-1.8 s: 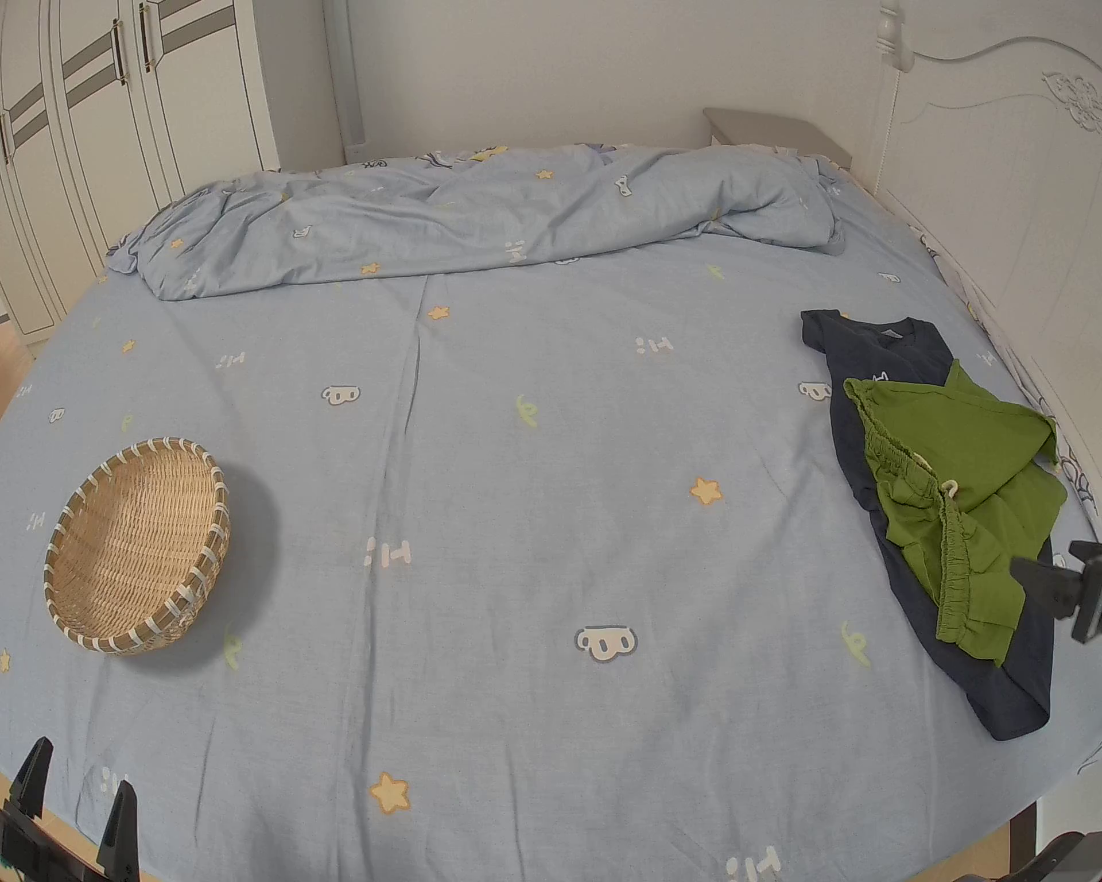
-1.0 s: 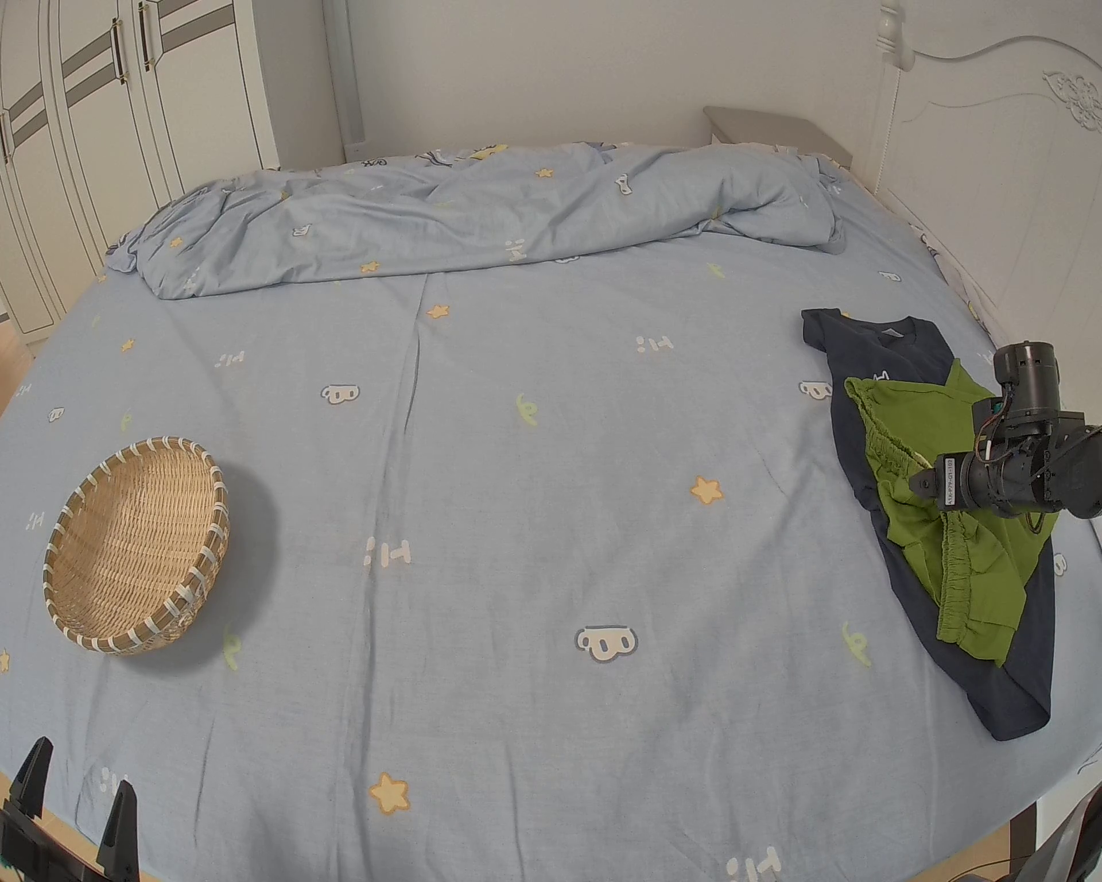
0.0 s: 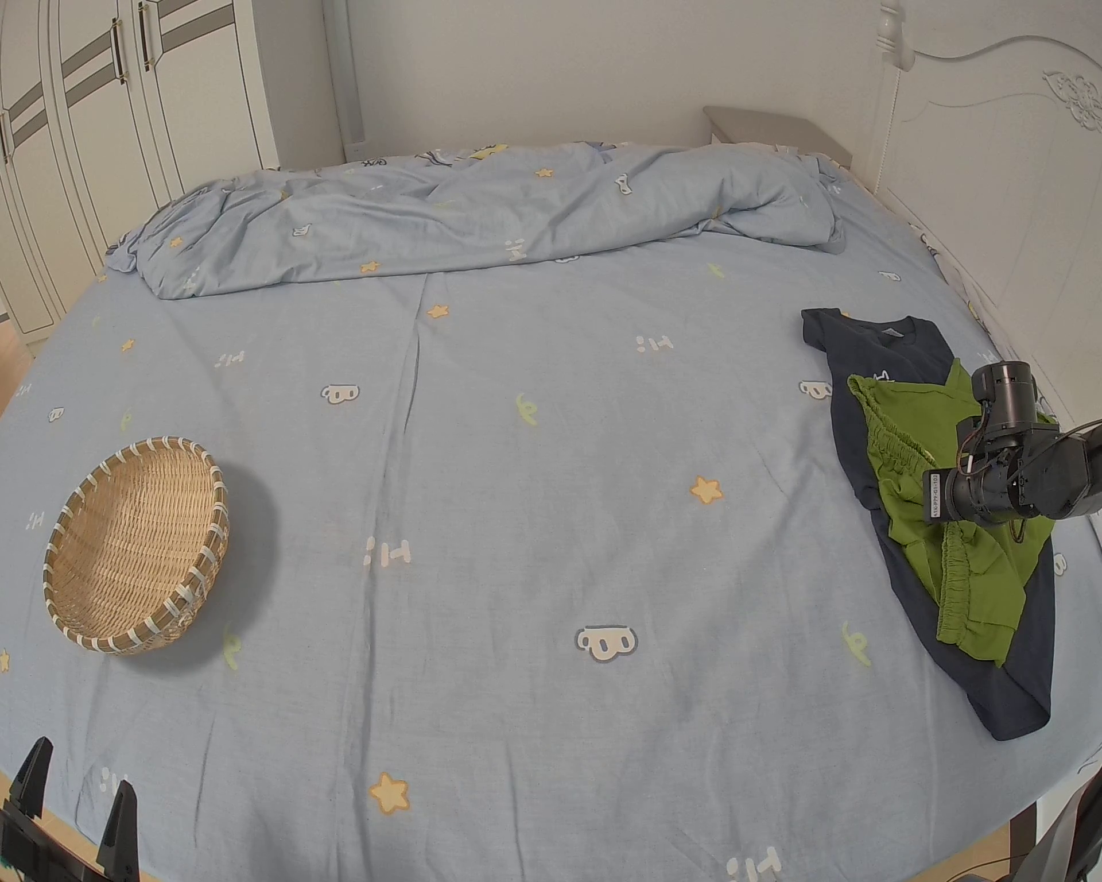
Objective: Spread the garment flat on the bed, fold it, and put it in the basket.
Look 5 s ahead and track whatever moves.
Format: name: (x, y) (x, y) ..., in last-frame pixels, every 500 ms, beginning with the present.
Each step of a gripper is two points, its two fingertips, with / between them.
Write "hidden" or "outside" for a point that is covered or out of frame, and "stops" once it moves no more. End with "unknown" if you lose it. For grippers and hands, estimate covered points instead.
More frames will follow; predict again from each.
green drawstring shorts: (961, 487) (965, 485) (946, 496) (853, 527) (711, 577) (593, 634) (568, 634) stops
robot's left gripper: (48, 736)/(127, 780) (48, 736)/(127, 781) (48, 736)/(127, 781) (48, 736)/(127, 781) (48, 736)/(127, 781) (48, 736)/(127, 781) (48, 736)/(127, 781) (48, 736)/(128, 782) outside/(32, 724) (81, 604)/(125, 622) (257, 640)/(310, 650)
robot's right gripper: (936, 497)/(942, 496) (938, 485)/(945, 485) (893, 424)/(902, 425) (784, 424)/(795, 425) (513, 320)/(531, 324) (362, 463)/(494, 460) (395, 496)/(535, 489) (708, 555)/(790, 562) (829, 545)/(883, 569) (832, 580)/(885, 600) (834, 615)/(887, 631)

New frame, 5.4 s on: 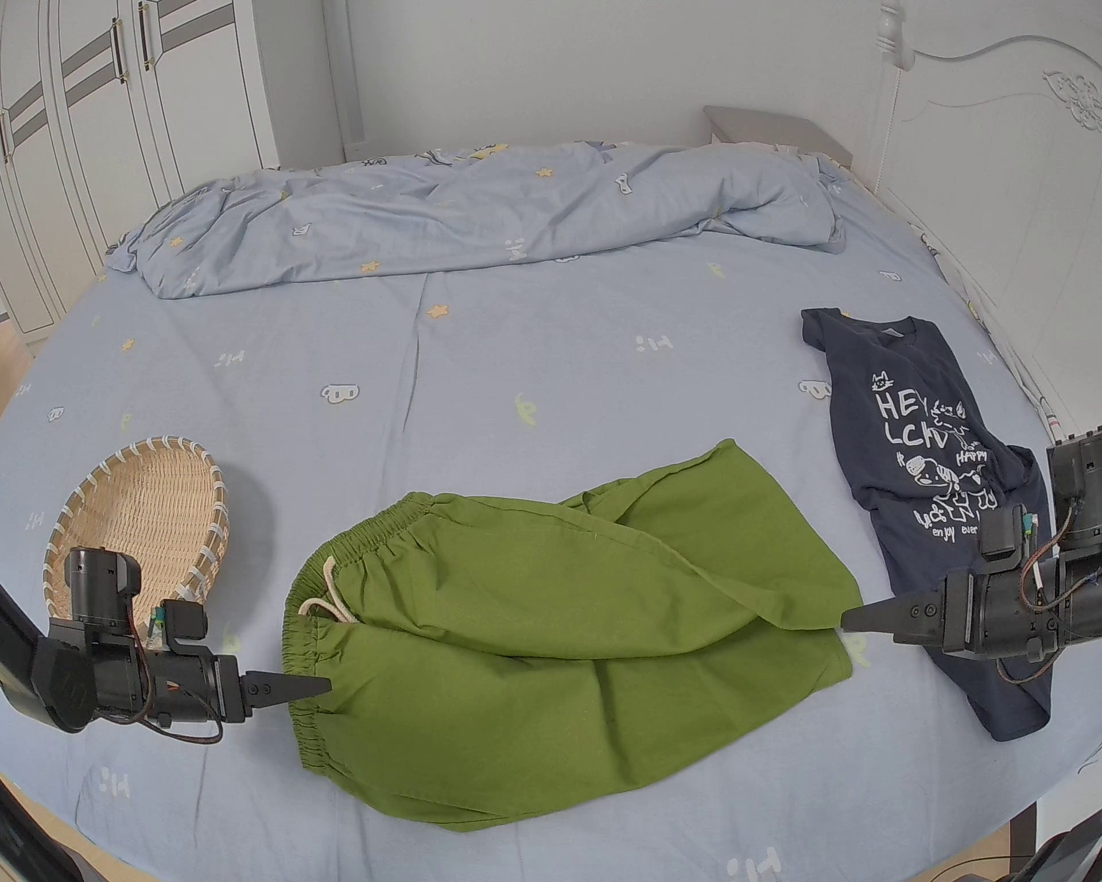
green drawstring shorts: (568, 634) (568, 634) (564, 637) (561, 639) (560, 638) (557, 635) (554, 634) (554, 634) (554, 634) (559, 639) (568, 667)
robot's left gripper: (284, 679)/(326, 681) (327, 694)/(365, 700) (332, 741)/(358, 747) (327, 764)/(357, 768) (339, 777)/(342, 778) (306, 762)/(310, 762) (301, 757)/(304, 757) (302, 758)/(306, 757) (303, 758)/(307, 758) (302, 757)/(305, 757) (299, 789)/(302, 788)
robot's right gripper: (845, 622)/(896, 635) (851, 623)/(900, 636) (852, 626)/(902, 638) (855, 624)/(904, 636) (857, 628)/(906, 642) (833, 678)/(875, 691) (810, 697)/(848, 709) (805, 667)/(837, 684) (807, 662)/(829, 672) (825, 671)/(827, 672) (861, 711)/(864, 711)

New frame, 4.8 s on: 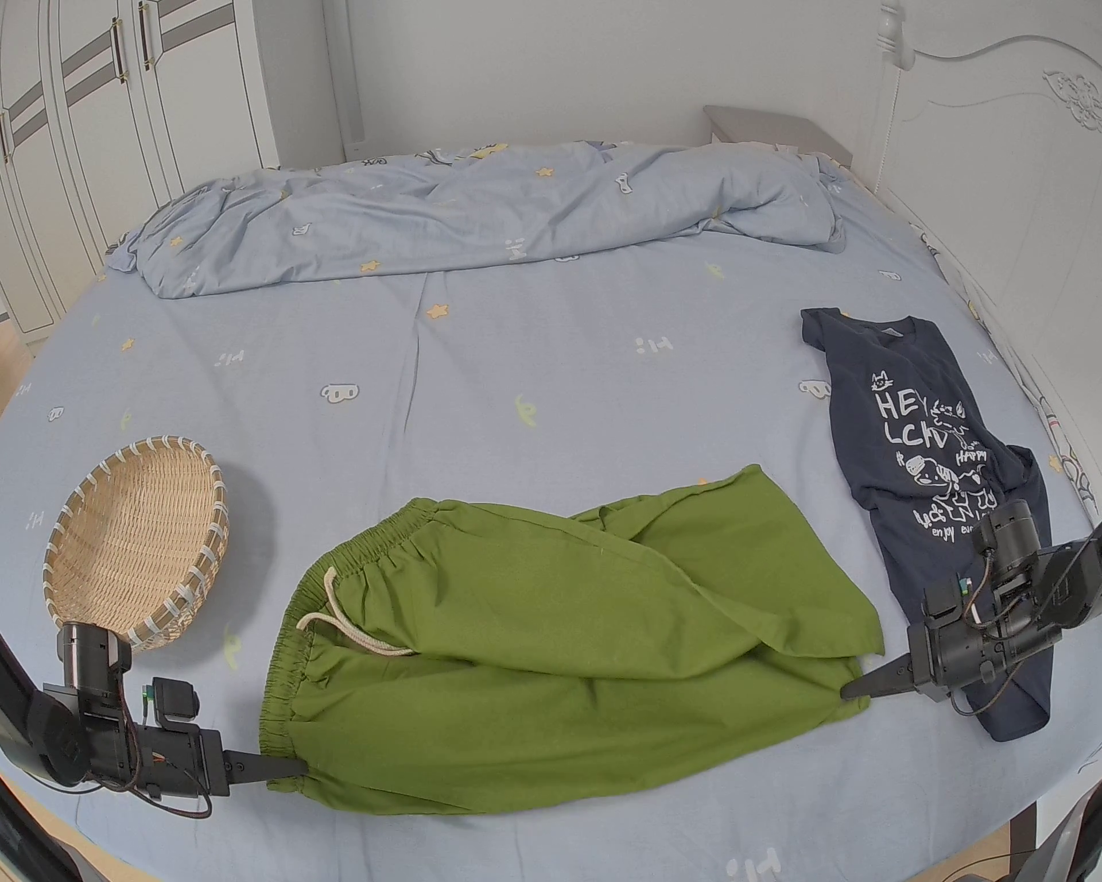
green drawstring shorts: (565, 648) (573, 695) (582, 734) (582, 737) (582, 737) (582, 737) (582, 737) (582, 737) (581, 737) (579, 733) (562, 711)
robot's left gripper: (301, 763)/(304, 763) (282, 796)/(285, 795) (277, 813)/(281, 812) (284, 834)/(302, 834) (260, 816)/(303, 814) (216, 670)/(263, 648) (302, 505)/(359, 476) (404, 542)/(467, 523) (409, 579)/(472, 574) (437, 578)/(443, 578) (367, 514)/(373, 512)
robot's right gripper: (844, 692)/(846, 693) (867, 781)/(871, 780) (867, 822)/(871, 821) (855, 830)/(873, 825) (843, 836)/(889, 819) (889, 772)/(931, 750) (909, 585)/(948, 581) (875, 579)/(918, 577) stops

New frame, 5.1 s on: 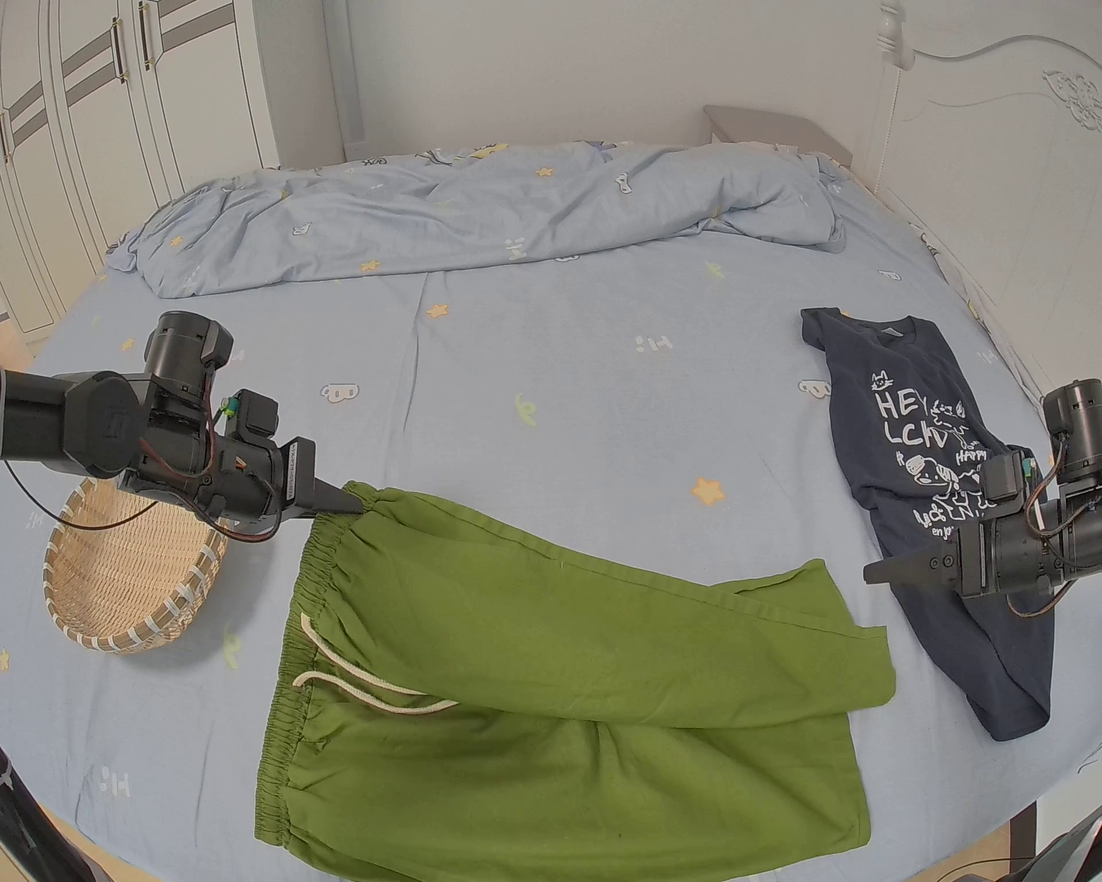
green drawstring shorts: (558, 706) (558, 708) (557, 707) (557, 707) (556, 700) (554, 666) (552, 632) (551, 614) (551, 619) stops
robot's left gripper: (355, 506)/(361, 504) (357, 517)/(363, 515) (354, 521)/(360, 519) (355, 522)/(361, 520) (344, 512)/(350, 510) (292, 464)/(297, 462) (266, 448)/(271, 446) (269, 446)/(274, 444) (274, 449)/(279, 447) (268, 454)/(308, 436) (264, 437)/(318, 413)
robot's right gripper: (868, 576)/(910, 575) (872, 608)/(916, 614) (852, 637)/(897, 645) (867, 648)/(870, 649) (877, 593)/(880, 594) (842, 401)/(846, 402) (770, 359)/(774, 360) (741, 355)/(745, 356) (727, 375)/(731, 375) (716, 393)/(737, 394) (711, 367)/(772, 377)

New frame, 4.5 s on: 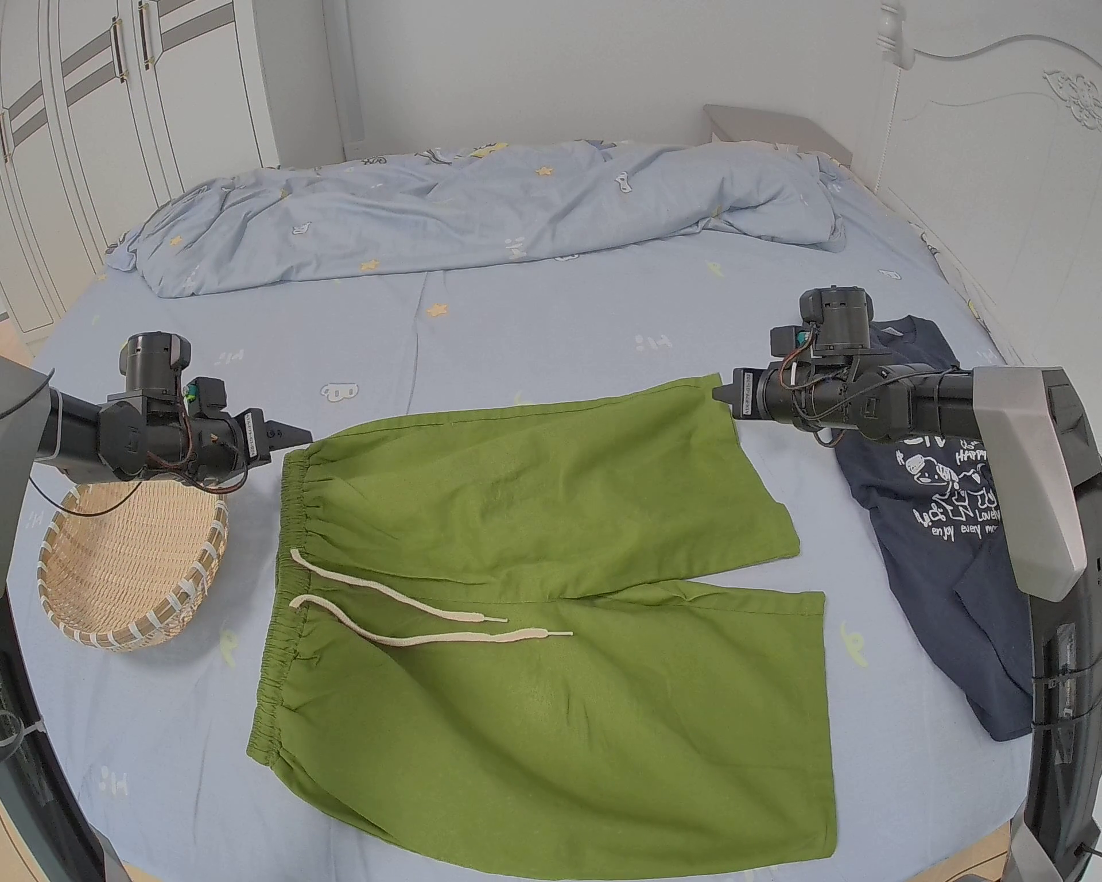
robot's left gripper: (268, 454)/(308, 436) (264, 437)/(318, 413) (242, 527)/(295, 500) (238, 758)/(286, 738) (260, 766)/(303, 744) (275, 745)/(309, 715) (272, 743)/(305, 713) (272, 745)/(305, 714) (274, 745)/(297, 723) (279, 743)/(282, 740) (256, 769)/(259, 767)
robot's right gripper: (716, 393)/(737, 394) (711, 367)/(772, 377) (770, 412)/(833, 435) (835, 562)/(895, 580) (863, 572)/(919, 588) (866, 579)/(921, 594) (865, 585)/(920, 599) (865, 587)/(920, 600) (864, 589)/(920, 602) (863, 591)/(919, 605) (847, 710)/(899, 707)

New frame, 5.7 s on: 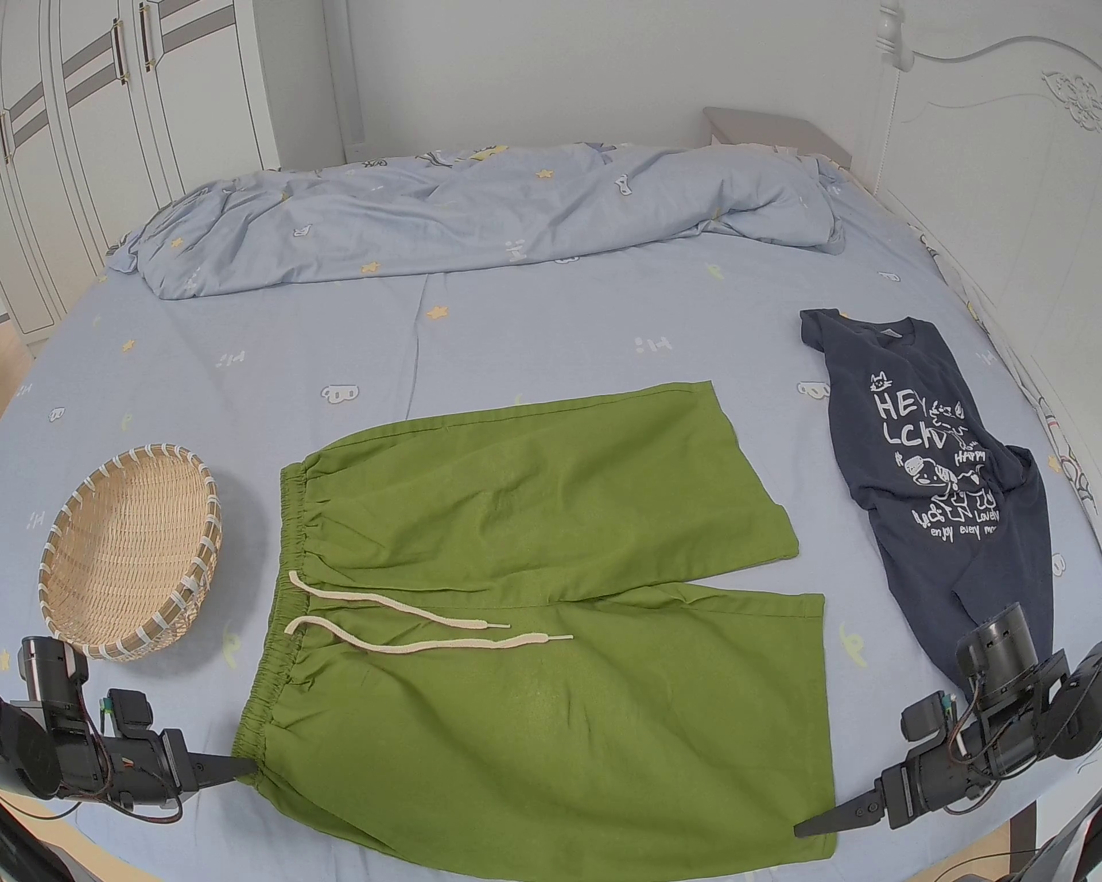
green drawstring shorts: (548, 629) (548, 629) (548, 629) (548, 628) (547, 617) (547, 564) (546, 512) (542, 493) (541, 484) stops
robot's left gripper: (250, 765)/(253, 762) (250, 764)/(253, 762) (250, 763)/(253, 761) (245, 760)/(249, 757) (238, 743)/(241, 741) (207, 647)/(211, 643) (226, 512)/(230, 508) (250, 468)/(254, 463) (258, 446)/(263, 441) (264, 446)/(268, 441) (270, 444)/(274, 440)
robot's right gripper: (799, 828)/(845, 811) (781, 859)/(825, 841) (770, 845)/(811, 829) (812, 855)/(815, 854) (816, 805)/(819, 804) (813, 594)/(817, 594) (788, 407)/(792, 409) (759, 382)/(764, 384) (745, 370)/(750, 372) (737, 362)/(741, 364) (739, 362)/(744, 363)

